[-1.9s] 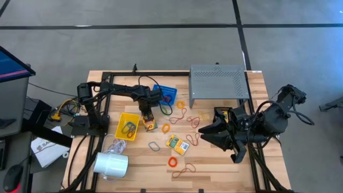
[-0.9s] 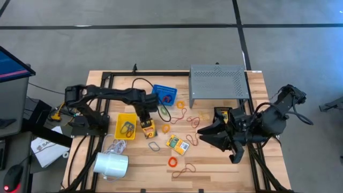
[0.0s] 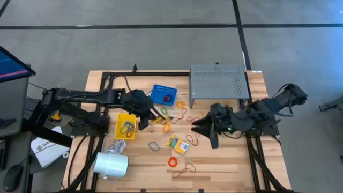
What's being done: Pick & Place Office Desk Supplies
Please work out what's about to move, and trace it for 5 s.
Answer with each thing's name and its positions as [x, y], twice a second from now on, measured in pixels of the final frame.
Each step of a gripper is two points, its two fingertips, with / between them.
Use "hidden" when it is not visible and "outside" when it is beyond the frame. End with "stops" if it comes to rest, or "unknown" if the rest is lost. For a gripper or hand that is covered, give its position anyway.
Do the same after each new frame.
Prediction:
yellow crayon box: [159, 120] [165, 121] [159, 124] [158, 127] [159, 127] [159, 127] [158, 127] [159, 127] [163, 125] [173, 118] [182, 112]
robot's left gripper: [156, 119]/[156, 119] [155, 119]/[155, 119] [151, 124]/[151, 124] [150, 126]/[150, 126] [150, 126]/[150, 126] [150, 127]/[150, 127] [150, 127]/[150, 127] [150, 127]/[150, 127] [149, 127]/[149, 127] [150, 126]/[148, 128] [145, 113]/[141, 117]
robot's right gripper: [191, 129]/[192, 124] [180, 121]/[182, 115] [170, 121]/[171, 116] [167, 127]/[166, 121] [165, 126]/[164, 120] [164, 125]/[164, 120] [164, 126]/[164, 121] [160, 131]/[160, 126] [160, 128]/[160, 127] [160, 128]/[160, 127] [176, 115]/[176, 114]

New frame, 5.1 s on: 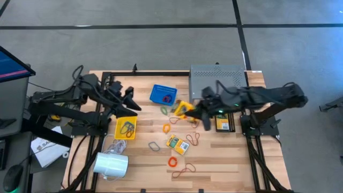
yellow crayon box: [184, 110] [202, 114] [220, 118] [224, 117] [224, 115] [223, 116] [223, 118] stops
robot's left gripper: [141, 111]/[138, 115] [132, 104]/[130, 108] [136, 106]/[135, 110] [136, 102]/[135, 105] [136, 100]/[135, 104] [136, 100]/[135, 104] [136, 103]/[135, 106] [136, 104]/[135, 107] [136, 104]/[135, 107] [137, 107]/[136, 110] [138, 107]/[137, 110]
robot's right gripper: [184, 112]/[185, 112] [207, 123]/[208, 123] [222, 124]/[223, 124] [225, 122]/[226, 122] [225, 117]/[226, 117] [224, 118]/[225, 118] [220, 118]/[224, 118] [223, 111]/[227, 111] [189, 118]/[191, 117] [191, 132]/[192, 130] [193, 143]/[194, 140]

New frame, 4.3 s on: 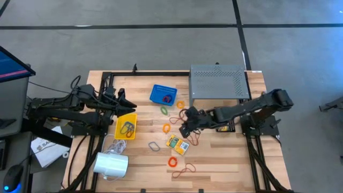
red rubber band: [193, 139] hidden hidden hidden hidden hidden hidden [173, 127] [169, 127] stops
robot's left gripper: [137, 107]/[136, 110] [138, 107]/[137, 110] [139, 107]/[137, 110] [139, 107]/[137, 110] [139, 107]/[137, 110] [139, 107]/[137, 111] [145, 115]/[144, 119] [149, 121]/[148, 125] [154, 122]/[151, 129] [162, 122]/[159, 130] [165, 121]/[162, 128]
robot's right gripper: [182, 125]/[184, 123] [194, 141]/[195, 139] [193, 144]/[195, 139] [194, 145]/[195, 139] [195, 142]/[195, 142] [191, 141]/[191, 141] [184, 133]/[184, 133] [175, 127]/[175, 127] [170, 124]/[170, 124] [168, 122]/[168, 122] [167, 119]/[167, 119]

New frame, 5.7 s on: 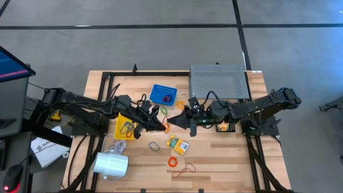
red rubber band: [165, 124] [160, 123] [149, 123] [137, 123] [128, 123] [128, 124] [127, 125] [127, 126] [127, 127] stops
robot's left gripper: [166, 129]/[166, 129] [159, 128]/[159, 128] [150, 124]/[150, 124] [137, 124]/[137, 124] [131, 122]/[131, 122] [130, 120]/[130, 120] [126, 121]/[126, 121] [124, 121]/[124, 121] [125, 123]/[125, 123] [124, 124]/[125, 125] [127, 123]/[129, 129]
robot's right gripper: [167, 120]/[167, 120] [167, 122]/[167, 120] [167, 119]/[169, 116] [169, 123]/[170, 121] [169, 125]/[170, 123] [169, 125]/[170, 123] [169, 126]/[170, 124] [169, 126]/[170, 124] [170, 129]/[171, 127] stops

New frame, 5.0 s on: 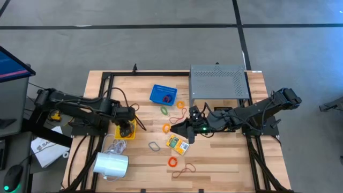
gray rubber band: [154, 146] [154, 146] [154, 146] [154, 146] [154, 147] [152, 143] [147, 130] hidden [126, 125] stops
robot's left gripper: [127, 123]/[129, 129] [146, 136]/[143, 143] [150, 145]/[146, 151] [154, 146]/[151, 152] [152, 148]/[151, 150] [151, 147]/[151, 147] [148, 132]/[148, 132] [133, 123]/[133, 123] [126, 126]/[126, 126] [124, 128]/[124, 128] [125, 127]/[128, 131]

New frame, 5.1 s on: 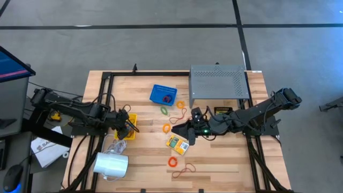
robot's left gripper: [125, 127]/[128, 132] [133, 130]/[135, 134] [145, 130]/[145, 133] [158, 132]/[157, 135] [170, 136]/[170, 139] [166, 139]/[167, 142] [168, 142]/[171, 145] [166, 138]/[169, 141] [165, 138]/[168, 141] [169, 141]/[172, 143] [177, 137]/[179, 139]
robot's right gripper: [171, 130]/[173, 128] [171, 131]/[173, 129] [177, 129]/[178, 127] [203, 126]/[204, 125] [209, 127]/[209, 126] [212, 131]/[212, 129] [214, 135]/[214, 133] stops

